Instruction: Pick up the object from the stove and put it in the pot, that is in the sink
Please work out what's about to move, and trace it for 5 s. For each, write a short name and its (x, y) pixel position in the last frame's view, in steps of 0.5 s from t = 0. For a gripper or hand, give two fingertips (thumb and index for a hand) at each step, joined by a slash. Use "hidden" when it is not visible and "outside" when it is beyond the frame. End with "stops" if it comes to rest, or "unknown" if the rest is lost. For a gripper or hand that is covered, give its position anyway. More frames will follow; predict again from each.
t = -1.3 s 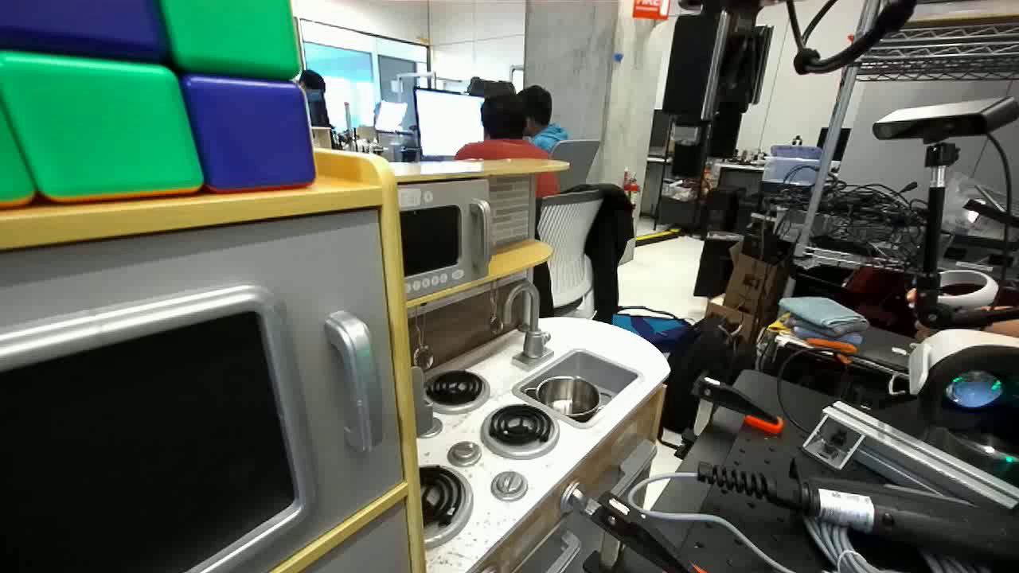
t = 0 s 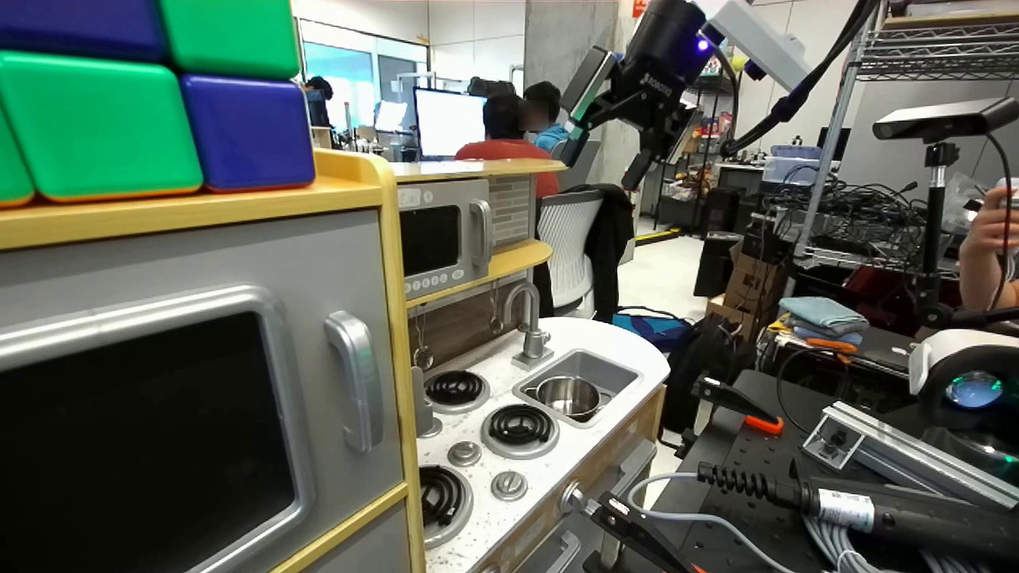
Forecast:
human hand: (995, 193)/(974, 215) (883, 318)/(859, 312) (859, 362)/(833, 361) (908, 268)/(884, 283) (909, 272)/(887, 281) (910, 279)/(889, 283) (892, 339)/(872, 344) (895, 345)/(872, 359) (963, 312)/(943, 323) (979, 288)/(958, 306) (955, 315)/(933, 329)
gripper: (625, 187)/(569, 166) (601, 226)/(541, 210) (535, 307)/(473, 294) (511, 345)/(450, 340) (508, 340)/(455, 340) (506, 343)/(454, 343) (483, 428)/(422, 435) (449, 453)/(388, 461) (429, 432)/(370, 433) (434, 420)/(378, 412) (471, 426)/(420, 415)

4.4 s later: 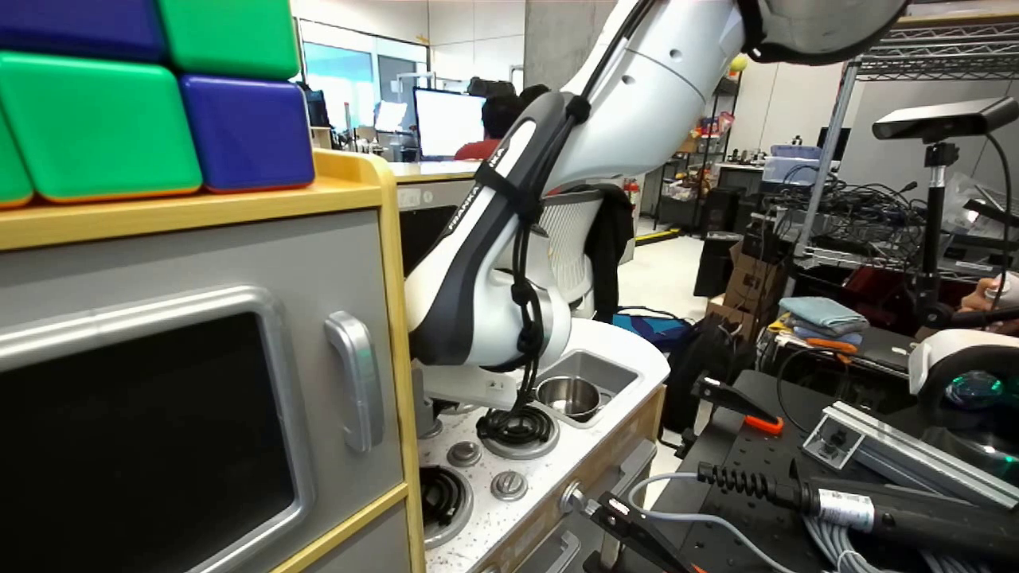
small spotted tan toy: hidden hidden hidden hidden hidden hidden hidden hidden (476, 380) (529, 380) (565, 379)
human hand: (984, 283)/(963, 301) (960, 309)/(938, 325) (945, 324)/(923, 337) (959, 324)/(937, 335) (957, 318)/(936, 329) (932, 310)/(910, 323) (911, 303)/(889, 315) (929, 292)/(904, 302) (946, 282)/(919, 290) (943, 271)/(917, 282) (938, 302)/(911, 317)
gripper: (428, 418)/(372, 411) (471, 427)/(419, 416) (438, 438)/(385, 424) (406, 436)/(355, 418) (406, 460)/(359, 440) (391, 466)/(374, 458) (386, 449)/(385, 449) (427, 390)/(426, 389) (483, 363)/(482, 363) (534, 361)/(534, 361) (569, 362)/(568, 362)

